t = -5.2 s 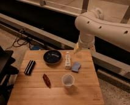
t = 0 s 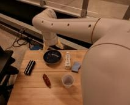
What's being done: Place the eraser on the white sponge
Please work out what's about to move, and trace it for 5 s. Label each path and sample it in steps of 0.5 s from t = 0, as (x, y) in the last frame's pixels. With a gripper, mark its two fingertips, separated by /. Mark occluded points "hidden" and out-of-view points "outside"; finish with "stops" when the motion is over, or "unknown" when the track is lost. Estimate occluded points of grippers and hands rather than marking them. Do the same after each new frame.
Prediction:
robot's right gripper: (47, 52)/(63, 49) (42, 56)/(56, 55) (37, 56)/(52, 55) (31, 55)/(46, 53) (26, 54)/(41, 53) (24, 56)/(39, 54) (22, 58)/(38, 57) (22, 59)/(37, 57) (22, 59)/(37, 58) stops

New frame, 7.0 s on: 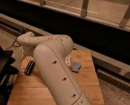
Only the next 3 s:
black eraser with white stripes: (30, 68) (30, 67) (29, 67) (29, 66) (29, 66) stops
robot's right gripper: (24, 61)/(37, 60) (25, 63)/(39, 63) (25, 65)/(38, 65) (24, 68)/(37, 67) (27, 69)/(35, 68) (30, 69)/(33, 68) (29, 65)/(30, 65)

